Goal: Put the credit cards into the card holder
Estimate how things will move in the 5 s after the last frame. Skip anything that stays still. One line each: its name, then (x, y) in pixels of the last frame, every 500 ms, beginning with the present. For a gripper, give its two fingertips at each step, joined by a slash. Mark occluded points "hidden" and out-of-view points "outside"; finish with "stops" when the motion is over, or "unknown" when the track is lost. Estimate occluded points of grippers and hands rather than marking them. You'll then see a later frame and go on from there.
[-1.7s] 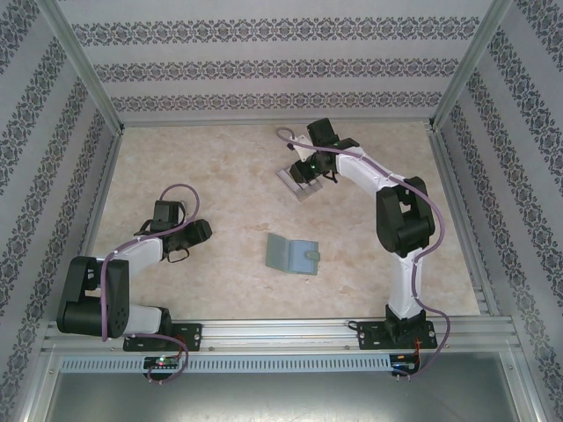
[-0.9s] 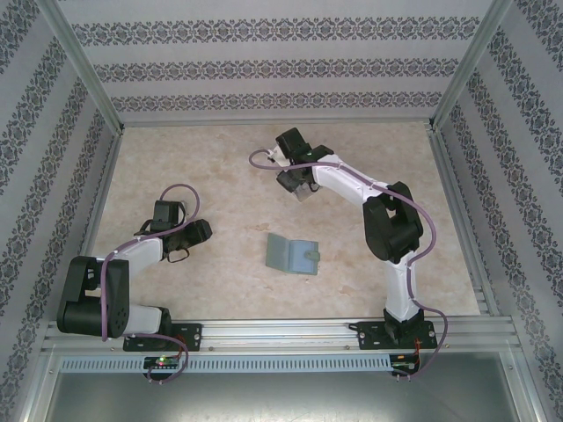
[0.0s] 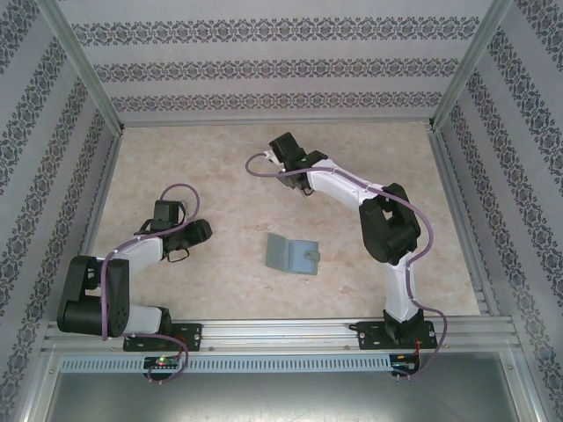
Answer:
blue credit card: hidden hidden hidden hidden hidden (304, 178) (304, 204) (304, 231) (304, 258) (300, 258) (296, 257)
robot's left gripper: (193, 236)/(208, 231) (193, 236)/(208, 231) (193, 236)/(208, 231) (193, 236)/(208, 231) (193, 236)/(208, 231) (194, 236)/(209, 231) (239, 241)/(253, 240) (259, 260)/(267, 261) (260, 257)/(266, 258) (257, 256)/(262, 256) (259, 260)/(262, 260)
robot's right gripper: (293, 174)/(302, 163) (294, 172)/(300, 165) (295, 171)/(299, 166) (295, 170)/(296, 169) (296, 163)/(297, 163) (308, 173)/(309, 173) (310, 235)/(311, 235) (309, 250)/(309, 251) (311, 250)/(311, 250) (308, 252)/(308, 252) (304, 250)/(304, 250)

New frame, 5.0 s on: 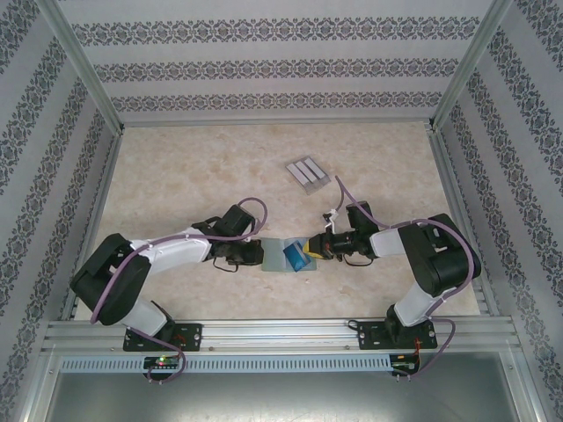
blue credit card: (296, 257) (294, 255) (291, 253) (289, 252) (289, 252) (287, 252) (280, 252) stops
robot's right gripper: (303, 250)/(304, 250) (303, 248)/(303, 248) (301, 248)/(301, 248) (297, 248)/(297, 248) (294, 248)/(297, 250) (295, 253)/(299, 255) (289, 257)/(292, 258) (282, 255)/(286, 257) (299, 257)/(311, 258) (299, 260)/(310, 261) (297, 259)/(302, 259)

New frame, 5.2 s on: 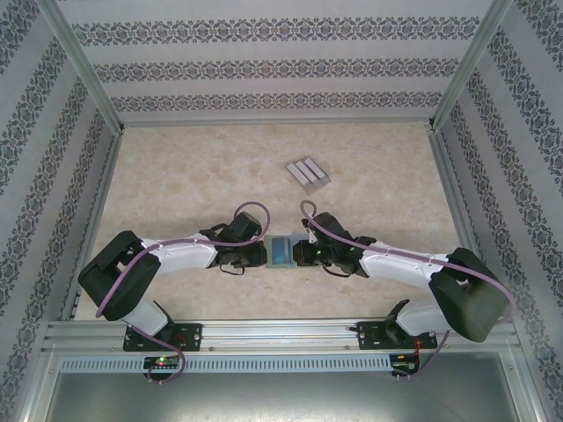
robot's left gripper: (261, 259)/(264, 259) (261, 259)/(268, 258) (248, 248)/(260, 247) (249, 221)/(264, 223) (254, 225)/(267, 226) (255, 222)/(267, 224) (255, 222)/(267, 224) (256, 224)/(268, 225) (259, 225)/(270, 227) stops
robot's right gripper: (294, 254)/(294, 254) (277, 258)/(283, 258) (289, 234)/(301, 233) (302, 185)/(319, 181) (299, 178)/(318, 170) (304, 172)/(319, 164) (306, 170)/(318, 163) (306, 170)/(314, 164) (305, 169)/(312, 164) (306, 167)/(309, 165) (304, 167)/(305, 167)

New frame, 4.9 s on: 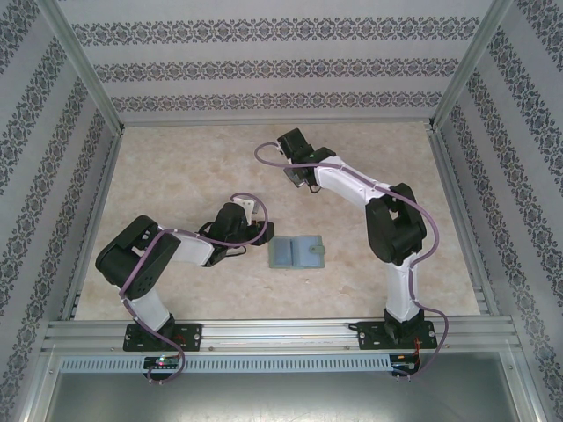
red and white credit card: hidden (308, 188) (305, 227) (302, 254) (306, 246) (304, 247) (302, 249) (301, 252) (300, 250) (297, 250) (294, 251)
robot's left gripper: (262, 225)/(273, 227) (260, 225)/(271, 225) (262, 252)/(273, 252) (262, 255)/(267, 255) stops
robot's right gripper: (305, 167)/(306, 167) (309, 182)/(310, 182) (313, 242)/(314, 242) (308, 252)/(308, 252) (312, 244)/(313, 244) (310, 245)/(310, 246) (309, 246)/(313, 248) (313, 252)/(314, 252) (312, 251)/(313, 251) (307, 250)/(307, 251) (303, 253)/(304, 254)

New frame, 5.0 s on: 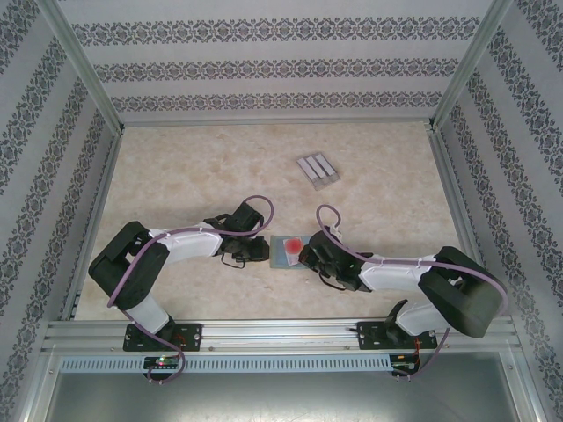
red and white credit card: (294, 251) (290, 252) (286, 253) (284, 251) stops
robot's right gripper: (303, 253)/(304, 254) (297, 256)/(301, 258) (289, 255)/(296, 258) (286, 253)/(295, 255) (280, 253)/(289, 253) (283, 251)/(293, 250) (299, 253)/(313, 253) (298, 258)/(310, 258) (291, 252)/(300, 252) (276, 250)/(284, 251) (303, 225)/(314, 226)

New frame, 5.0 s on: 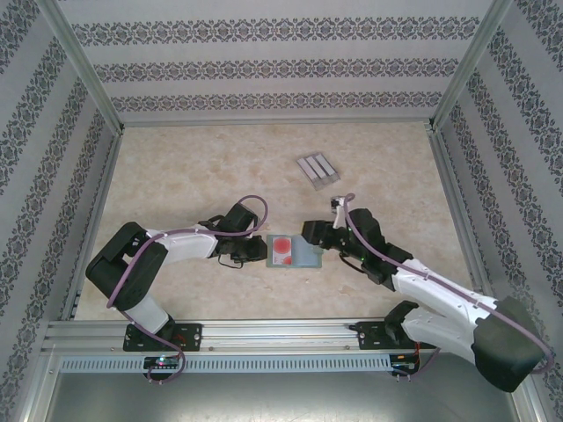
robot's right gripper: (301, 225)/(313, 225) (312, 249)/(323, 252) (308, 254)/(319, 257) (304, 256)/(314, 257) (300, 252)/(308, 252) (286, 247)/(295, 246) (285, 247)/(296, 246) (299, 239)/(314, 239) (319, 198)/(336, 198) (302, 170)/(322, 164) (311, 167)/(331, 160)

